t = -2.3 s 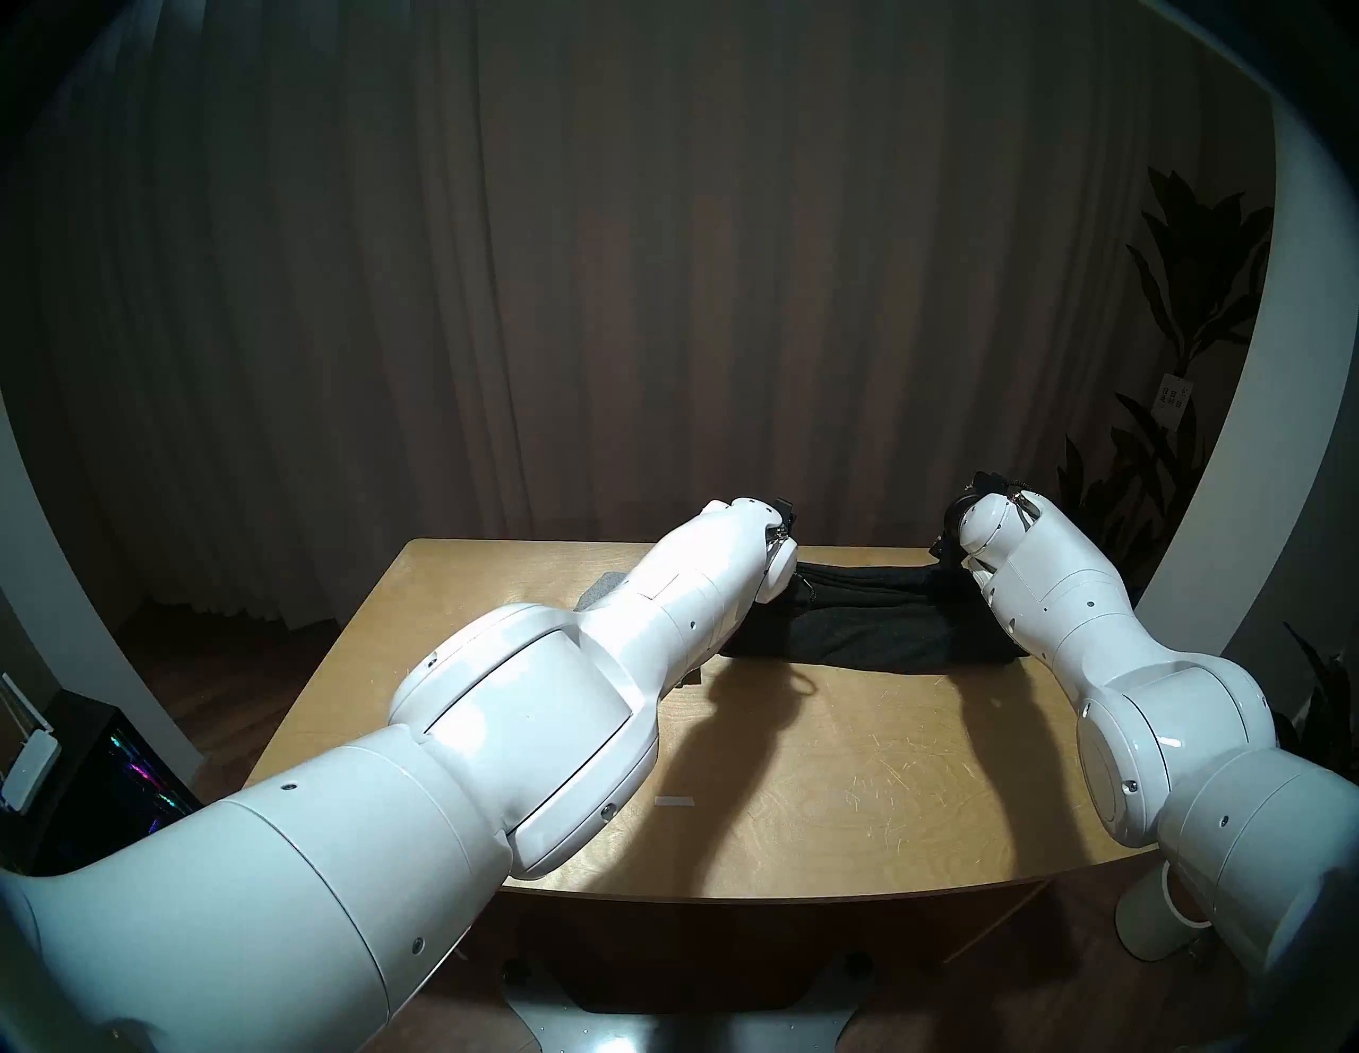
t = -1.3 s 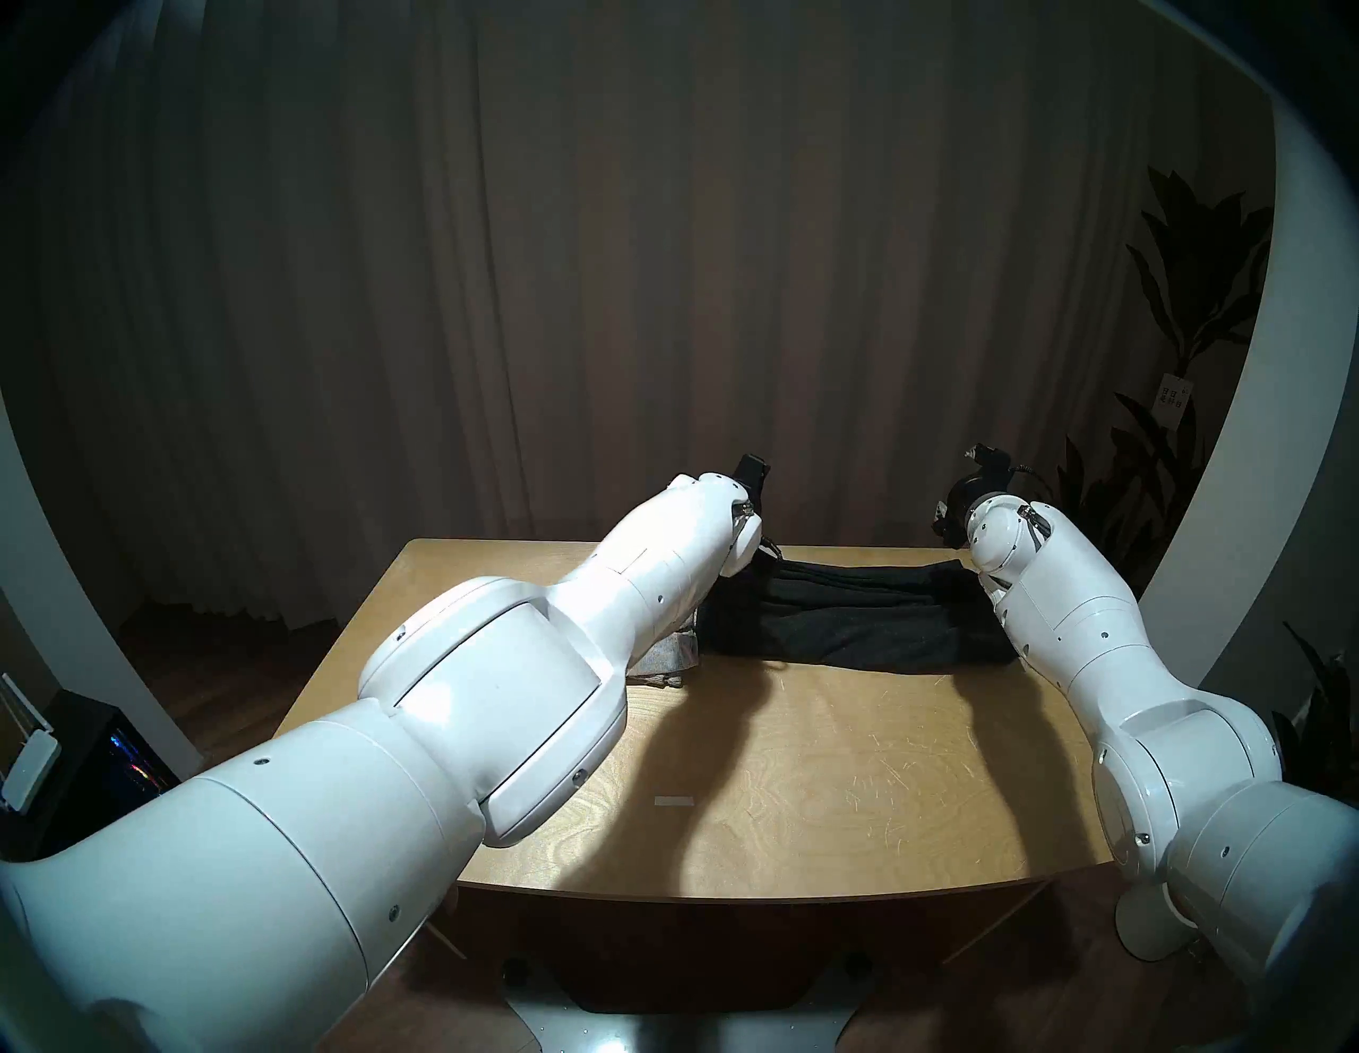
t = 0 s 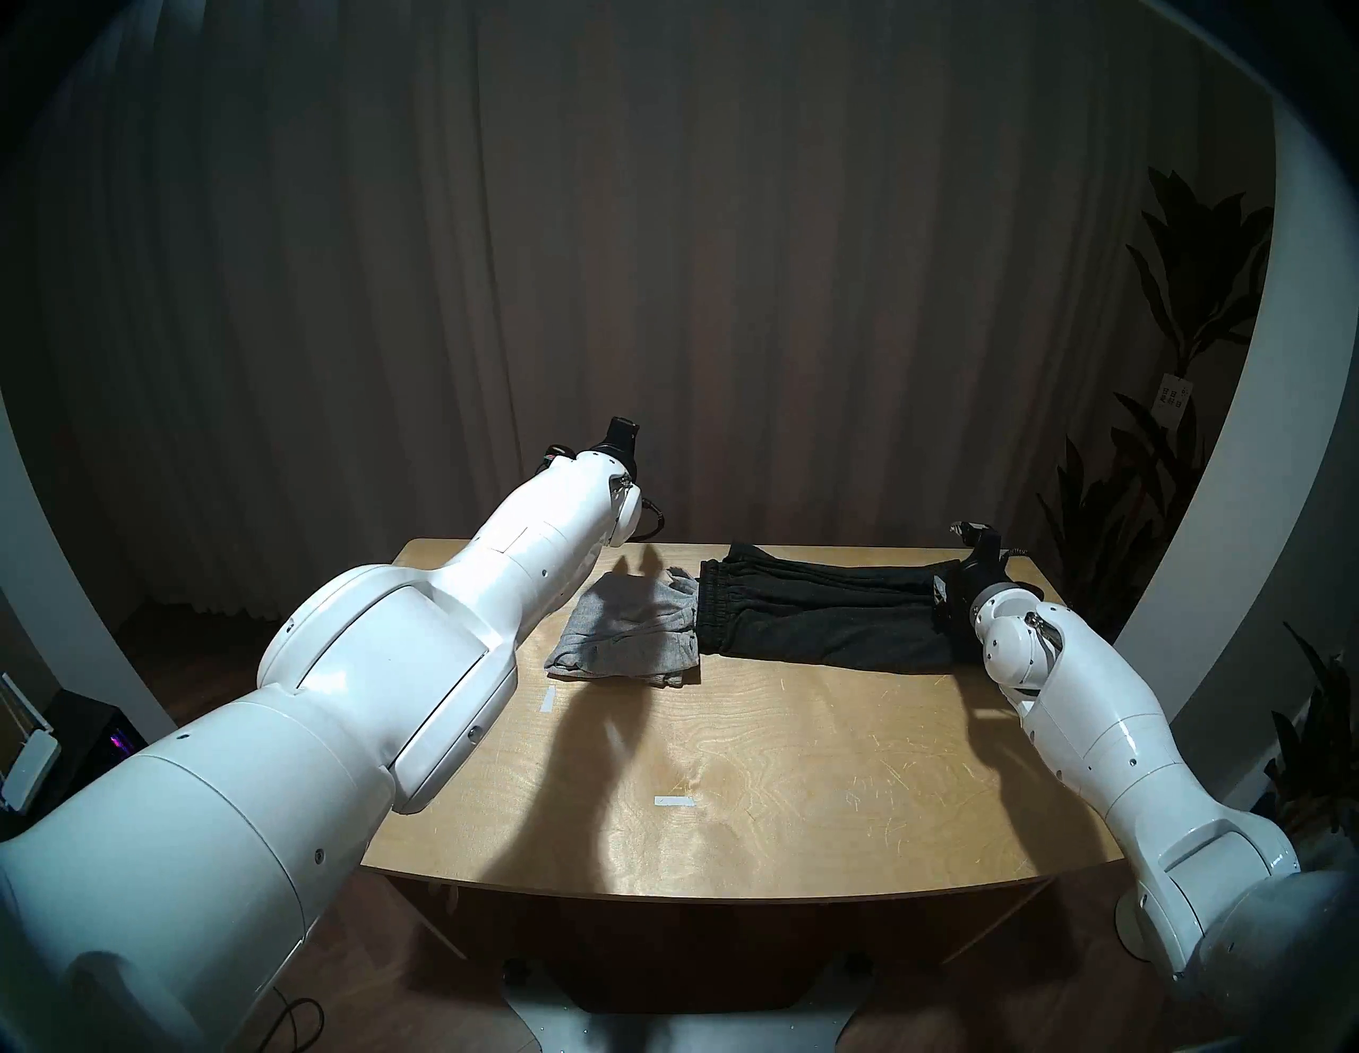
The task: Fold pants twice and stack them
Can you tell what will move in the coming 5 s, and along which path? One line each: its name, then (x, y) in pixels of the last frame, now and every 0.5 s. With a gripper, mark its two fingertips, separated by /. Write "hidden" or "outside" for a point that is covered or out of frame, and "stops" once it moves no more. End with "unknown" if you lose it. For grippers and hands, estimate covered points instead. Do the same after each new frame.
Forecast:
robot's left gripper: (611, 477)/(628, 432) (593, 474)/(609, 428) (594, 478)/(608, 432) (596, 479)/(608, 433) (586, 477)/(597, 430) (578, 478)/(588, 431) (569, 493)/(578, 443) (555, 511)/(562, 458) (540, 529)/(547, 473) (522, 541)/(530, 484) (517, 544)/(525, 488)
robot's right gripper: (935, 573)/(952, 526) (955, 586)/(971, 539) (965, 585)/(983, 538) (963, 592)/(979, 545) (948, 591)/(961, 544) (939, 585)/(950, 538) (934, 573)/(942, 526) (931, 546)/(939, 499) (928, 521)/(936, 474) (928, 492)/(939, 446) (958, 519)/(969, 474)

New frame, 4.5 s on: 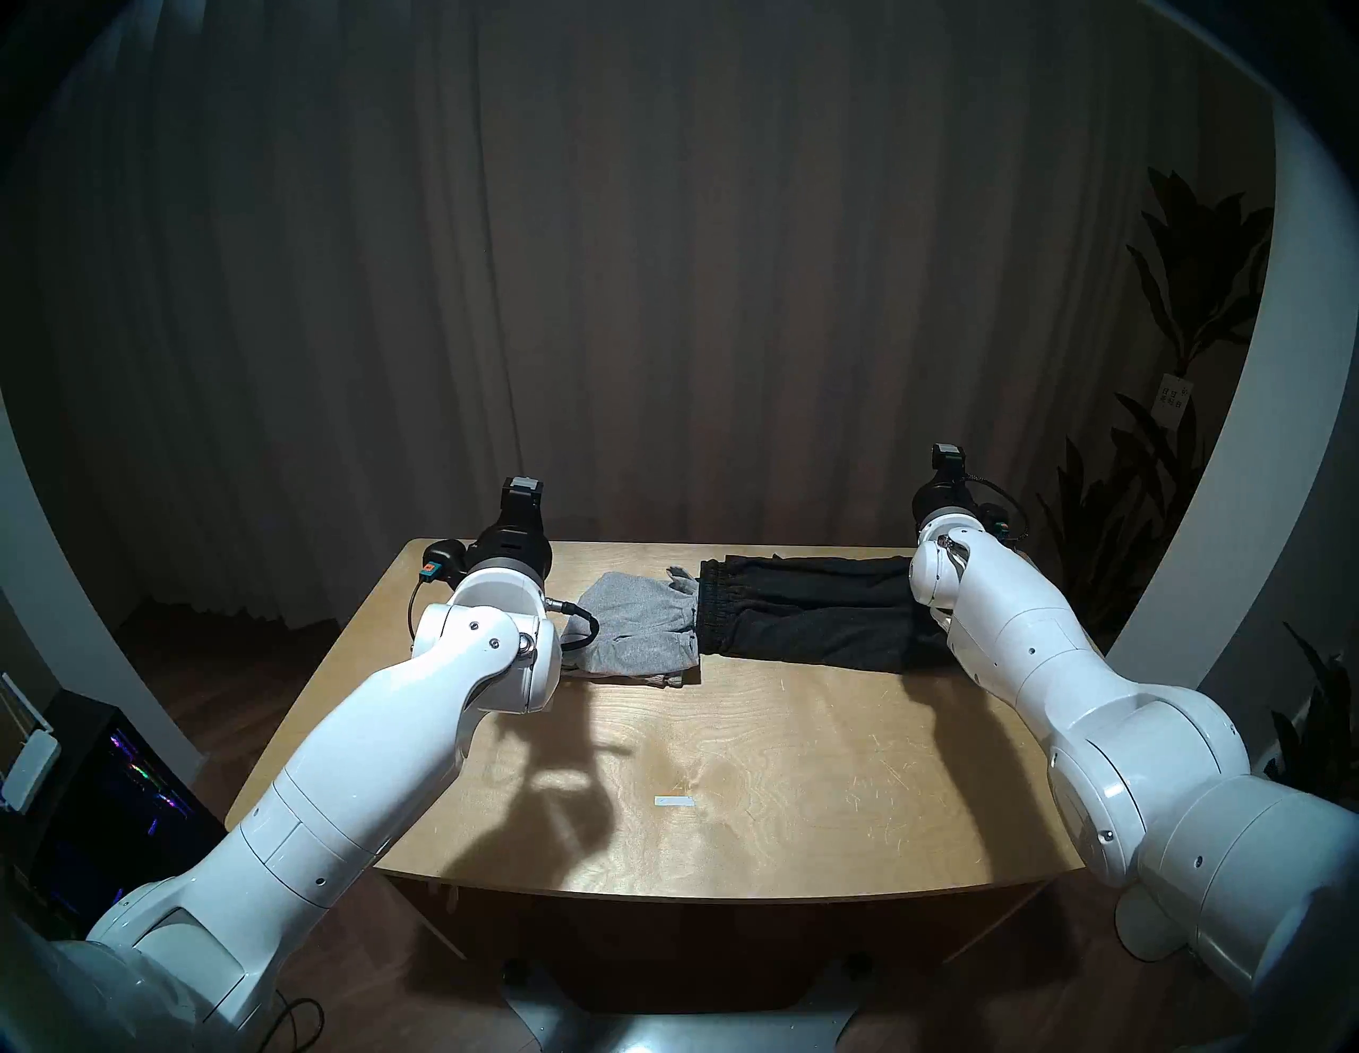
robot's left gripper: (522, 541)/(530, 484) (517, 544)/(525, 488) (517, 551)/(527, 495) (519, 556)/(529, 501) (527, 559)/(538, 504) (540, 561)/(552, 507) (577, 575)/(591, 521) (603, 578)/(616, 524) (618, 578)/(631, 525) stops
robot's right gripper: (928, 492)/(939, 446) (958, 519)/(969, 474) (963, 512)/(974, 468) (963, 551)/(973, 506) (973, 575)/(982, 529) (990, 588)/(999, 540) (1011, 631)/(1017, 580) (1046, 671)/(1052, 614) (1053, 686)/(1060, 631) (1035, 686)/(1041, 633) (1024, 683)/(1025, 631)

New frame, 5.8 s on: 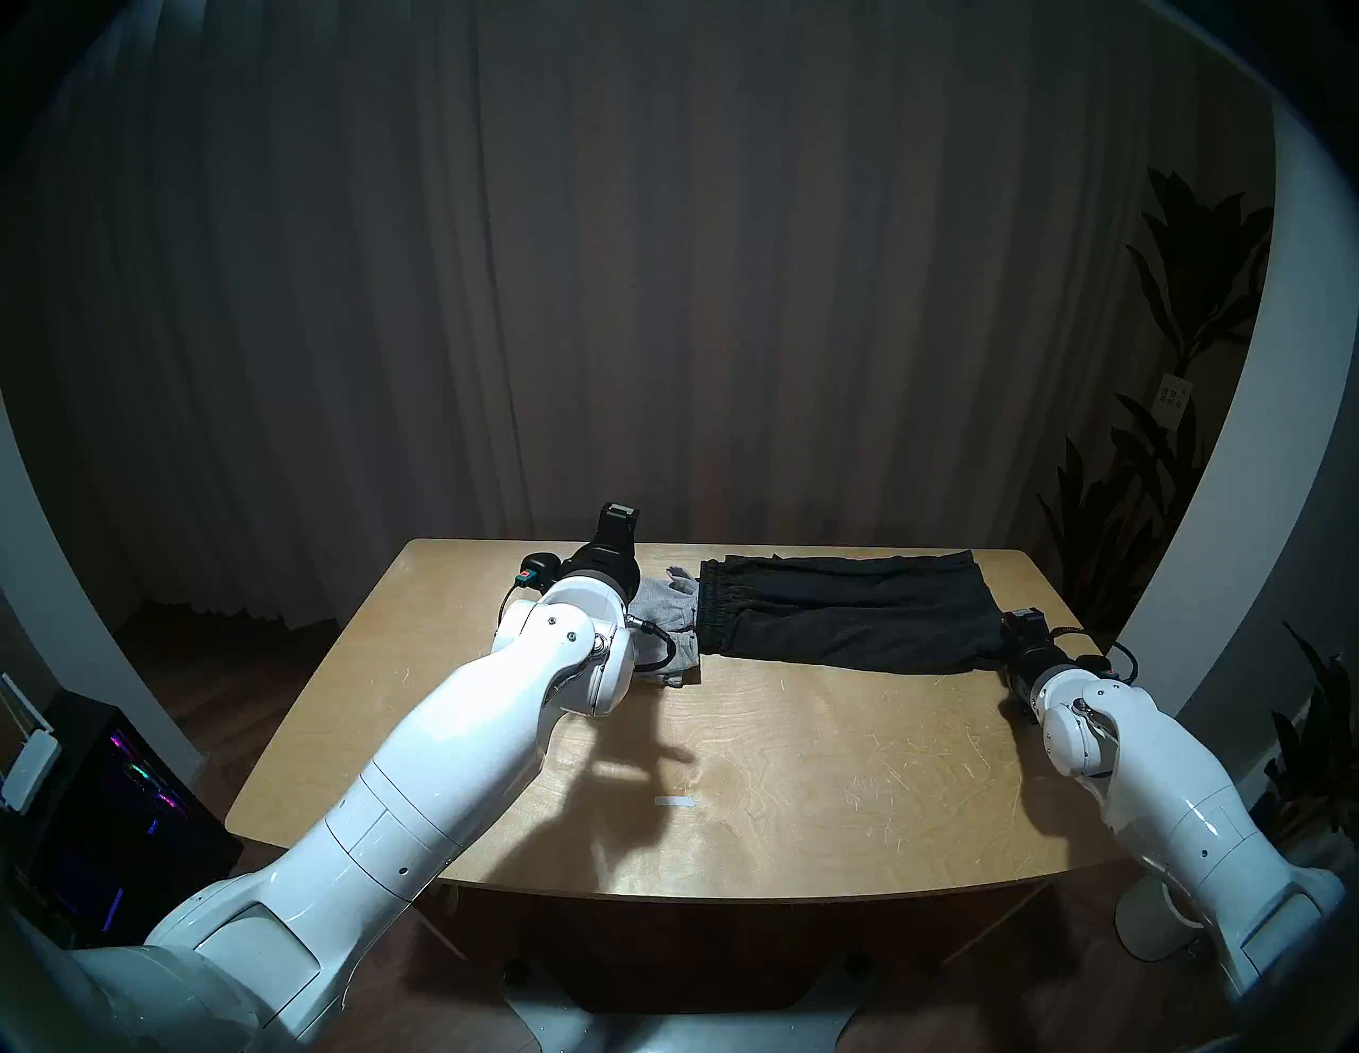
black pants: (856, 611) (856, 611) (856, 611) (856, 611) (856, 611) (854, 611) (848, 611) (836, 608) (814, 605) (800, 602) (791, 600)
robot's left gripper: (617, 569)/(629, 514) (613, 570)/(626, 515) (610, 571)/(623, 516) (610, 571)/(622, 516) (606, 573)/(618, 518) (603, 576)/(614, 520) (602, 578)/(613, 522) (590, 579)/(599, 522) (574, 590)/(582, 533) (557, 597)/(563, 540) (552, 601)/(555, 544)
robot's right gripper: (1006, 666)/(1003, 615) (995, 651)/(990, 603) (987, 641)/(982, 594) (983, 635)/(976, 590) (981, 637)/(974, 601) (973, 618)/(972, 615) (958, 603)/(957, 601) (923, 568)/(922, 566) (882, 552)/(881, 550) (833, 539)/(832, 537) (800, 542)/(799, 540)

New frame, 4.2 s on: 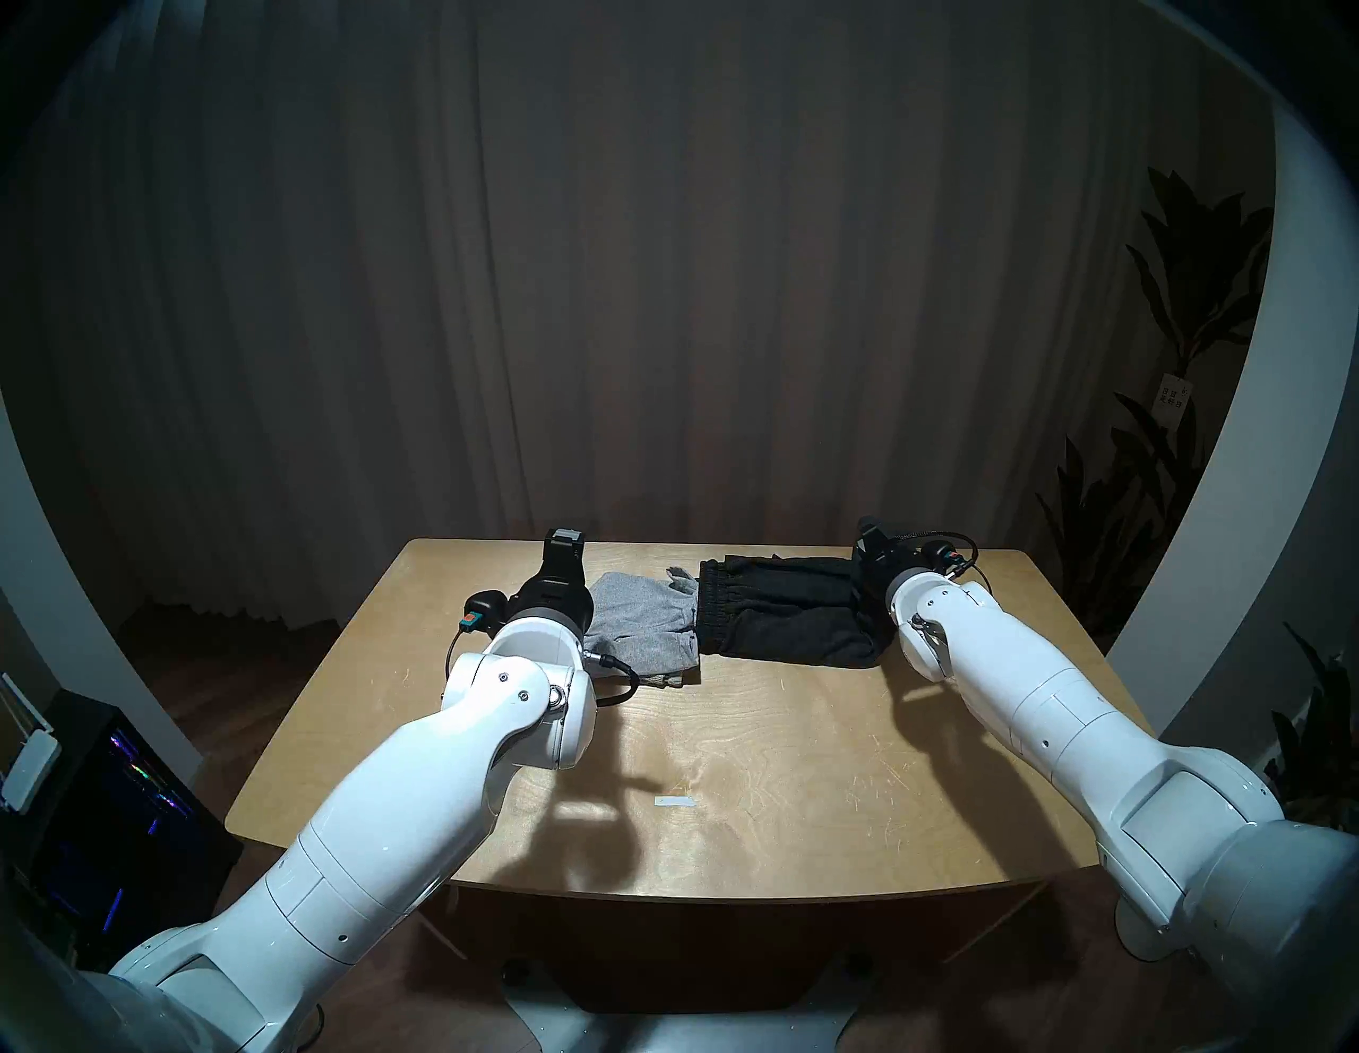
black pants: (805, 603) (796, 601) (787, 599) (781, 597) (778, 602) stops
robot's left gripper: (567, 594)/(574, 537) (554, 600)/(559, 542) (550, 601)/(553, 543) (547, 604)/(548, 545) (543, 605)/(544, 546) (543, 606)/(542, 547) (543, 608)/(542, 549) (540, 615)/(538, 556) (535, 624)/(532, 565) (553, 627)/(554, 568) (584, 628)/(586, 569)
robot's right gripper: (859, 542)/(858, 540) (820, 539)/(819, 538) (793, 540)/(792, 539) (770, 532)/(768, 531) (744, 560)/(742, 559) (735, 588)/(734, 587) (732, 595)/(719, 591) (725, 620)/(690, 614) (717, 639)/(680, 638) (711, 639)/(676, 637) (797, 602)/(774, 570)

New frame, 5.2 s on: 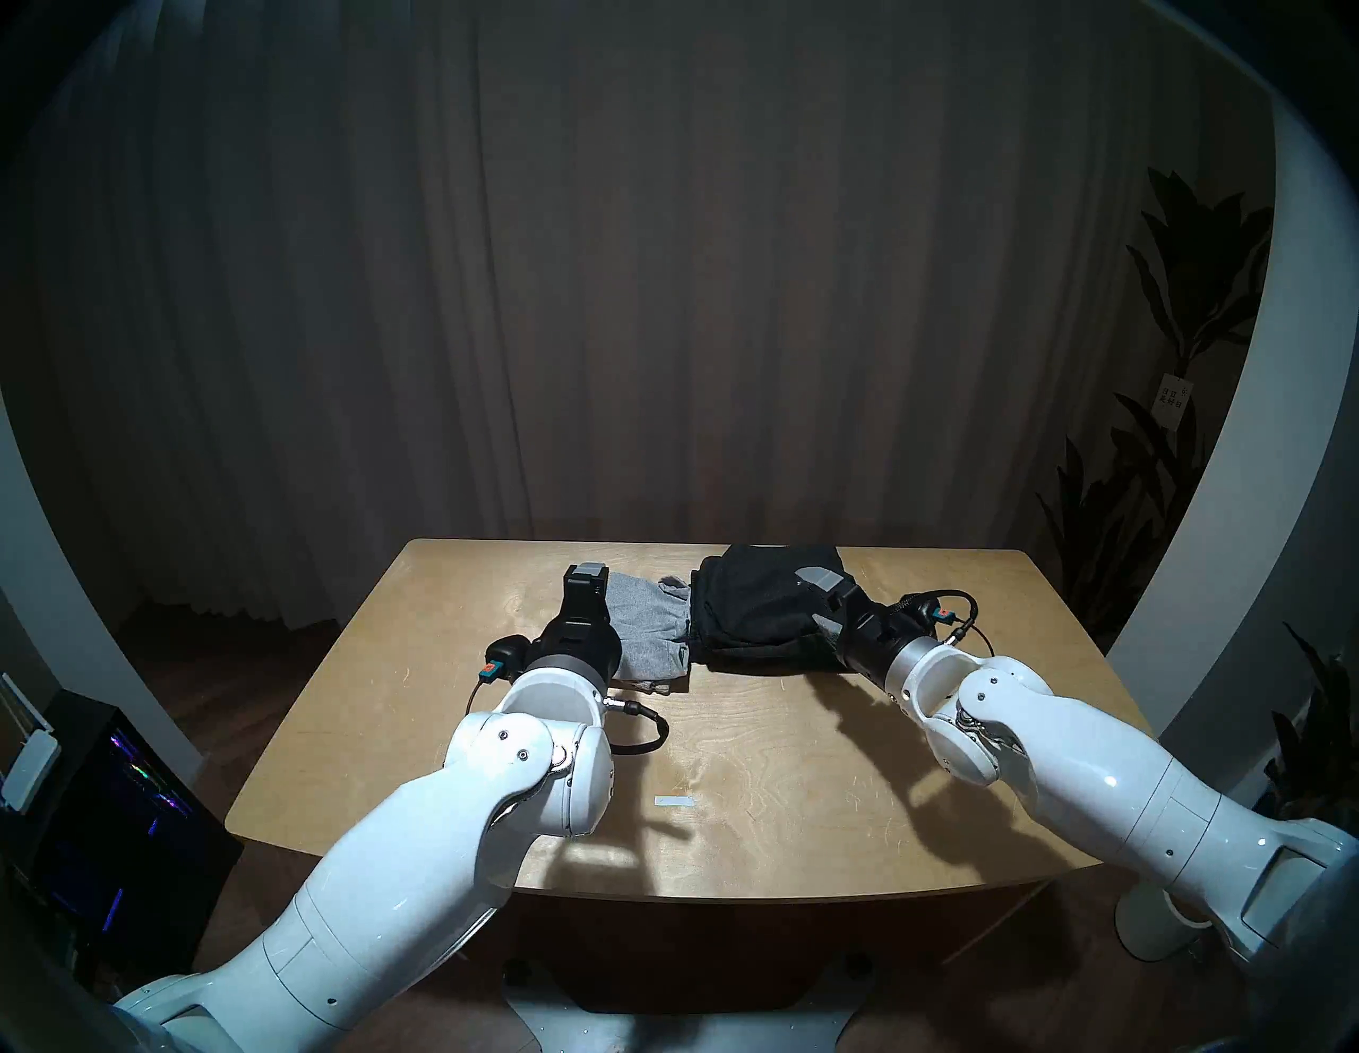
robot's left gripper: (607, 629)/(608, 570) (666, 643)/(664, 582) (691, 670)/(694, 613) (733, 662)/(738, 606) (738, 674)/(747, 619) (733, 670)/(743, 618) (736, 666)/(751, 615) (734, 657)/(749, 607) (736, 652)/(754, 604) (738, 646)/(756, 598) (744, 642)/(755, 608)
robot's right gripper: (813, 615)/(798, 573) (841, 636)/(849, 581) (865, 674)/(883, 617) (863, 675)/(876, 620) (860, 683)/(871, 628) (853, 685)/(863, 631) (843, 676)/(850, 623) (836, 668)/(843, 616) (828, 660)/(835, 609) (824, 650)/(831, 600) (821, 645)/(827, 605)

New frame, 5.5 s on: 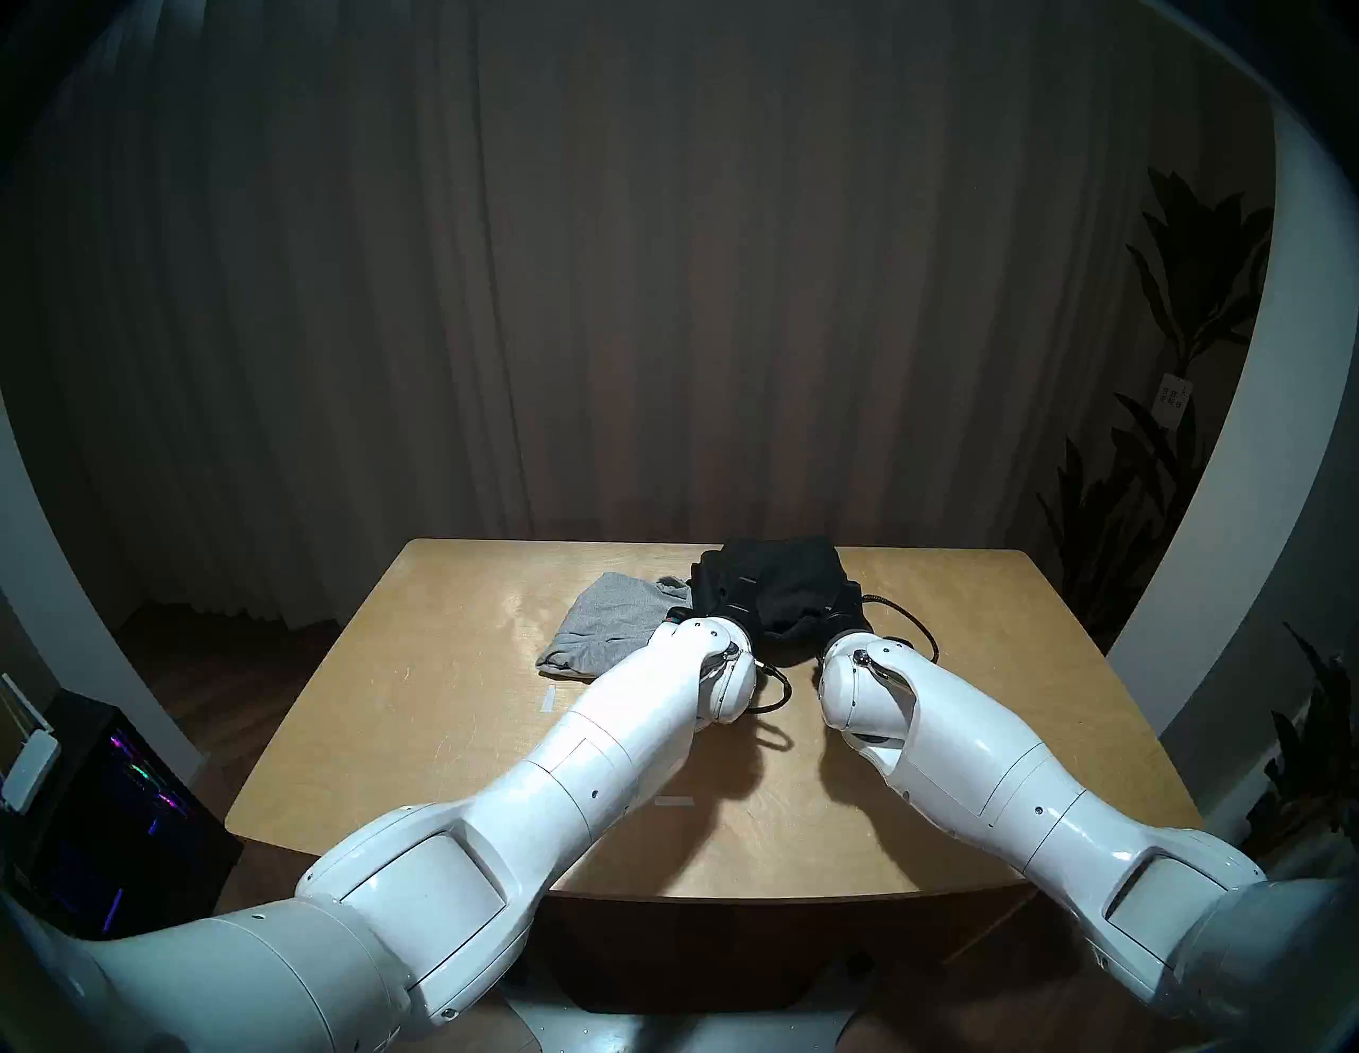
black pants: (777, 601) (780, 585) (780, 568) (772, 541) (759, 519) (739, 497) (710, 498) (682, 508) (658, 530) (633, 552) (629, 575)
robot's left gripper: (753, 617)/(754, 613) (754, 574)/(756, 570) (744, 538)/(746, 534) (731, 511)/(732, 507) (718, 483)/(720, 479) (703, 452)/(704, 448) (667, 448)/(668, 444) (644, 475)/(645, 472) (618, 481)/(620, 477) (602, 515)/(603, 512) (588, 551)/(590, 548)
robot's right gripper: (824, 613)/(825, 610) (828, 576)/(829, 573) (822, 549)/(823, 546) (813, 517)/(813, 514) (799, 493)/(800, 491) (782, 470)/(783, 468) (746, 464)/(747, 462) (726, 477)/(727, 475) (697, 493)/(697, 491) (672, 526)/(672, 523) (665, 541)/(665, 538)

